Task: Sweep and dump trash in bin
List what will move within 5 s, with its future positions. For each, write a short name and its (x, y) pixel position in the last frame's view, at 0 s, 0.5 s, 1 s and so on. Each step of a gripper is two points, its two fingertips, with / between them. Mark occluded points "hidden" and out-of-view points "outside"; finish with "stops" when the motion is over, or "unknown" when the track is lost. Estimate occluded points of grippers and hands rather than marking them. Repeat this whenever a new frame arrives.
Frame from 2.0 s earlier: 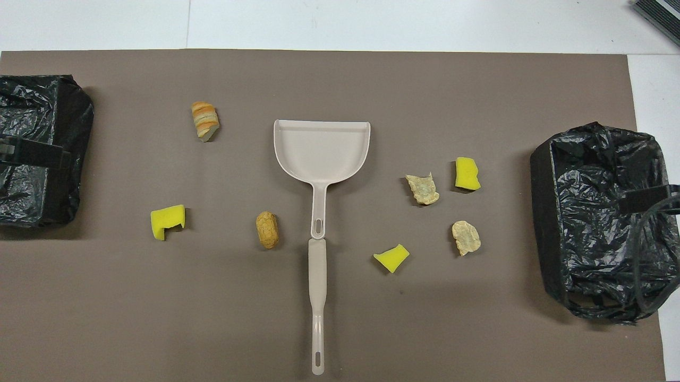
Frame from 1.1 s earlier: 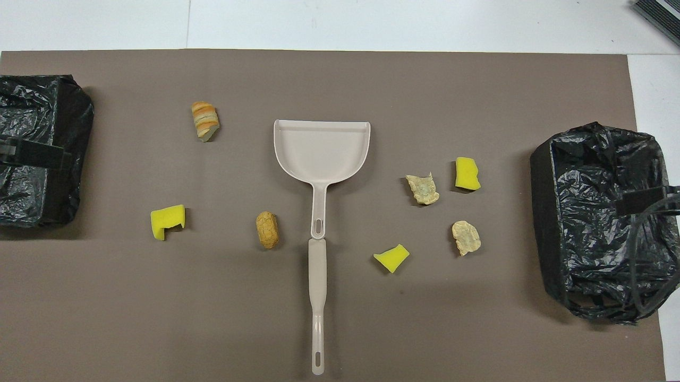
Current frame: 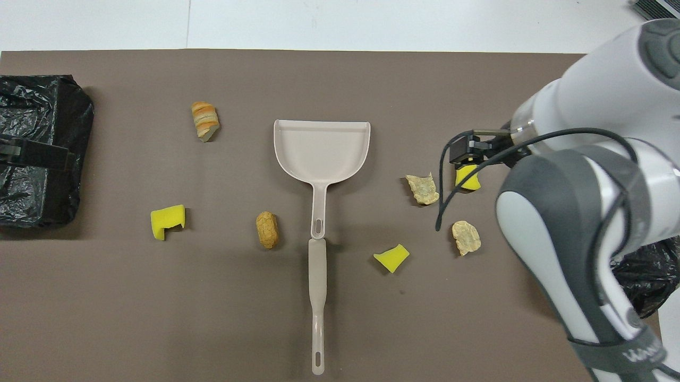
beige dustpan: (322, 166) (322, 166) (322, 166) (322, 166) (322, 166) (323, 166) (335, 165) (354, 148) (370, 141) (375, 146) (378, 158)
beige hand brush: (318, 301) (318, 301) (318, 301) (318, 301) (318, 301) (318, 301) (318, 301) (318, 301) (318, 301) (316, 298) (267, 236)
robot's left gripper: (66, 160)/(2, 151) (85, 165)/(23, 154) (129, 189)/(72, 175) (171, 261)/(120, 241) (222, 311)/(173, 294) (250, 328)/(203, 310) (299, 348)/(254, 332) (329, 327)/(291, 317) (325, 325)/(297, 318) (315, 321)/(304, 319) (270, 262)/(258, 259)
robot's right gripper: (510, 167)/(458, 163) (416, 167)/(371, 157) (369, 187)/(328, 179) (351, 193)/(311, 186) (344, 208)/(306, 205) (333, 209)/(318, 208) (348, 210)/(334, 212) (397, 186)/(383, 193) (422, 177)/(410, 188) (433, 173)/(424, 186) (438, 174)/(431, 187)

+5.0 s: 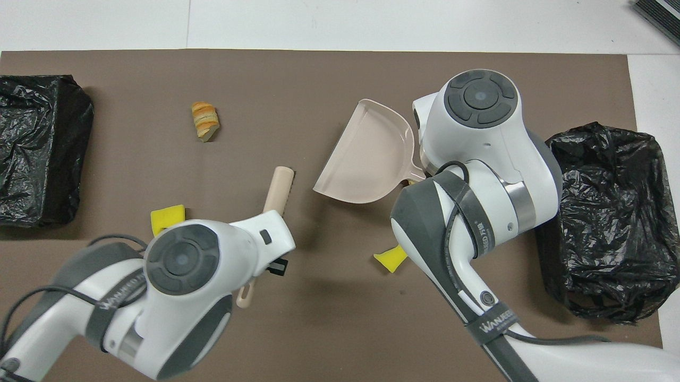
beige dustpan: (378, 158) (367, 177) (353, 210) (352, 225) (351, 225) (350, 225) (345, 226) stops
beige hand brush: (265, 233) (192, 152) (159, 91) (149, 84) (167, 121) (192, 188) (180, 209) (128, 243) (109, 264) (131, 266) (200, 266)
orange striped bread piece: (205, 121) (205, 121) (205, 121) (206, 122) (214, 136) (241, 196) (249, 212) (250, 214) stops
brown nugget: hidden (268, 229) (268, 229) (268, 229) (268, 229) (268, 230) (274, 238) stops
L-shaped yellow sponge piece: (168, 221) (168, 221) (168, 221) (168, 221) (168, 221) (168, 221) hidden (168, 221) (168, 221) (174, 221) (225, 220)
robot's left gripper: (265, 258)/(253, 255) (175, 176)/(164, 170) (143, 109)/(134, 101) (133, 97)/(125, 88) (148, 133)/(143, 124) (169, 202)/(165, 192) (165, 231)/(158, 222) (119, 269)/(106, 265) (104, 287)/(90, 287) (136, 285)/(123, 285) (209, 286)/(197, 287)
robot's right gripper: (438, 174)/(431, 188) (422, 190)/(415, 204) (408, 213)/(404, 228) (405, 215)/(404, 229) (404, 214)/(404, 229) (404, 215)/(404, 229) (399, 218)/(398, 232) stops

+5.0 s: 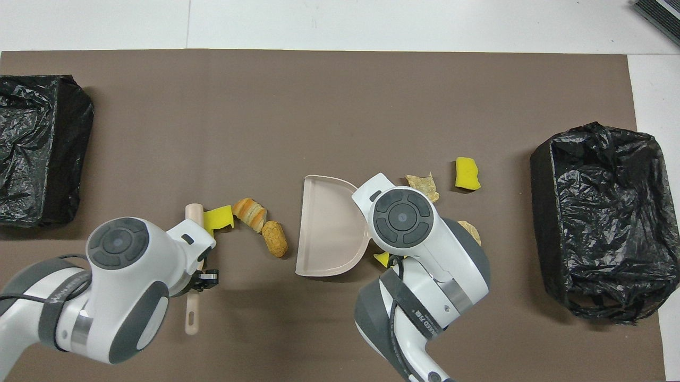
beige dustpan: (344, 227) (344, 227) (344, 227) (344, 227) (344, 227) (350, 224) (386, 214) (477, 209) (587, 217) (650, 218) (654, 218)
beige hand brush: (193, 266) (259, 268) (320, 268) (299, 271) (268, 261) (228, 249) (200, 254) (187, 278) (186, 305) (210, 314) (272, 320)
orange striped bread piece: (250, 214) (302, 206) (342, 203) (341, 206) (340, 207) (346, 203) (382, 194) (465, 190) (567, 197) (623, 198) (583, 197)
brown nugget: (275, 239) (313, 242) (349, 243) (348, 245) (347, 246) (353, 244) (389, 236) (480, 232) (587, 240) (635, 242) (586, 240)
L-shaped yellow sponge piece: (218, 220) (297, 226) (354, 222) (351, 222) (351, 222) (359, 219) (399, 211) (495, 203) (603, 211) (653, 219) (607, 226)
robot's left gripper: (202, 285)/(190, 286) (271, 282)/(261, 284) (328, 290)/(317, 290) (309, 291)/(297, 292) (278, 282)/(266, 283) (233, 272)/(220, 273) (205, 276)/(192, 277) (190, 301)/(177, 303) (188, 331)/(176, 331) (204, 331)/(193, 331) (284, 342)/(272, 342)
robot's right gripper: (398, 223)/(397, 237) (398, 223)/(397, 237) (399, 222)/(398, 237) (399, 222)/(398, 237) (399, 223)/(398, 237) (402, 220)/(401, 235) (441, 213)/(439, 229) (553, 201)/(552, 218) outside outside outside

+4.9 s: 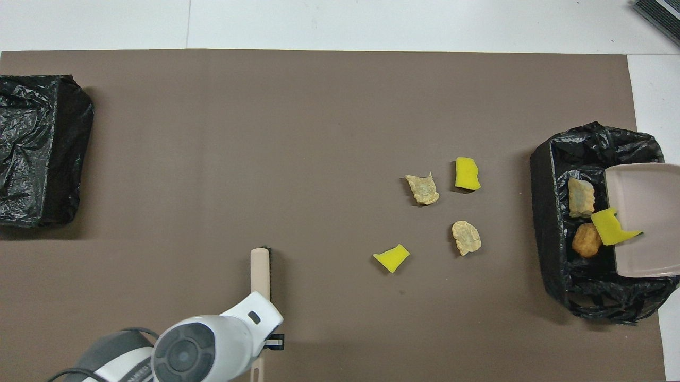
beige dustpan: (657, 220) (648, 212) (661, 206) (625, 164) (525, 132) (421, 137) (351, 164) (308, 186) stops
beige hand brush: (259, 315) (312, 336) (322, 343) stops
L-shaped yellow sponge piece: (613, 227) (589, 223) stops
robot's left gripper: (262, 337)/(251, 337) (324, 364)/(313, 365) (330, 374)/(319, 374) (334, 358)/(303, 360) (293, 286)/(248, 288) (185, 218)/(137, 214) (85, 168)/(25, 162) (68, 156)/(6, 148) (68, 158)/(6, 148) (68, 168)/(7, 158) (71, 172)/(9, 161)
robot's right gripper: outside outside outside outside (600, 161)/(586, 178) (462, 179)/(446, 187) (358, 206)/(343, 208) (319, 224)/(305, 225) (323, 222)/(301, 222) (339, 221)/(297, 223) (376, 265)/(327, 268)

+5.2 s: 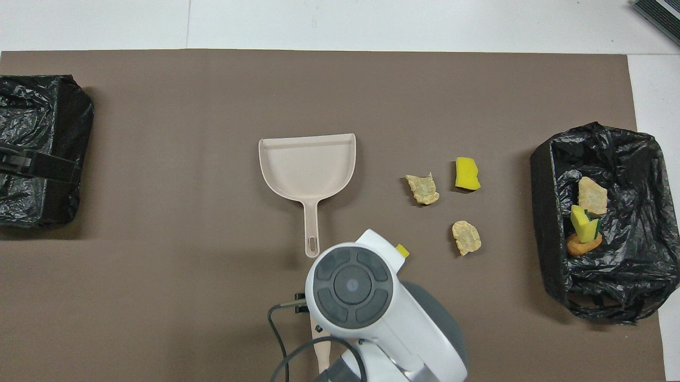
beige dustpan: (308, 181) (308, 181) (308, 181) (308, 181) (308, 181) (308, 181) (308, 181) (307, 176) (295, 171) (280, 180) (279, 199)
beige hand brush: (322, 344) (322, 344) (322, 344) (320, 343) (326, 343) (378, 314) (440, 275) (492, 227) (515, 202) (484, 211) (429, 231)
rectangular yellow sponge piece: (466, 174) (466, 174) (466, 174) (466, 174) (466, 174) (466, 174) (466, 174) (466, 174) (466, 174) (445, 181) (403, 194)
ragged pale pastry piece: (423, 189) (423, 189) (423, 189) (423, 189) (423, 189) (423, 189) (423, 189) (423, 189) (423, 189) (412, 190) (386, 193)
robot's left gripper: (71, 174)/(9, 163) (71, 175)/(10, 164) (155, 169)/(99, 160) (254, 187)/(206, 181) (287, 203)/(245, 198) (329, 219)/(289, 215) (323, 225)/(295, 223) (308, 224)/(295, 222) (268, 213)/(257, 206) (230, 211)/(224, 198) (230, 231)/(226, 217)
robot's right gripper: (365, 302)/(316, 307) (351, 375)/outside outside outside outside outside (452, 327)/(438, 326) (513, 264)/(500, 264) (537, 228)/(525, 232) (501, 241)/(490, 244) (437, 270)/(426, 270)

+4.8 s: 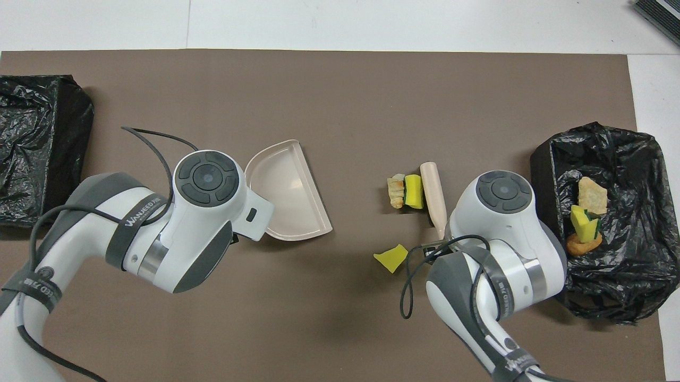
beige dustpan: (275, 195) (284, 204) (288, 208) (284, 210) (276, 226) (266, 251) (260, 263) (263, 264) (274, 267) (287, 272) (291, 270)
beige hand brush: (440, 226) (412, 239) (372, 258) (351, 274) (402, 279) (477, 280) (506, 287) (480, 302) (425, 313) (379, 315) (342, 315)
rectangular yellow sponge piece: (413, 191) (388, 198) (347, 210) (313, 227) (298, 249) (287, 274) (283, 284) (287, 284) (300, 287) (312, 292) (315, 290)
triangular yellow sponge piece: (392, 258) (392, 258) hidden (381, 268) (381, 268) (381, 268) (381, 268) (381, 268) (376, 267) (357, 263) (326, 258)
ragged pale pastry piece: (396, 191) (370, 196) (327, 200) (305, 200) (302, 213) (291, 236) (286, 247) (289, 247) (299, 250) (309, 254) (308, 250)
oval pale pastry piece: hidden hidden (465, 238) (465, 238) hidden hidden (465, 238) (455, 237) (442, 238) stops
robot's left gripper: (224, 221)/(219, 208) (234, 230)/(230, 216) (234, 230)/(231, 216) (232, 225)/(230, 211) (223, 230)/(222, 216) (205, 269)/(204, 255) (201, 280)/(200, 266) (202, 281)/(200, 267) (222, 290)/(219, 275) (230, 295)/(227, 280) (235, 293)/(232, 279)
robot's right gripper: (454, 261)/(443, 263) (426, 276)/(414, 276) (389, 293)/(378, 295) (359, 313)/(348, 316) (426, 329)/(413, 331) (506, 324)/(492, 326) (535, 328)/(522, 330) (504, 348)/(492, 349) (437, 364)/(426, 366) (386, 366)/(375, 366) (340, 371)/(329, 370)

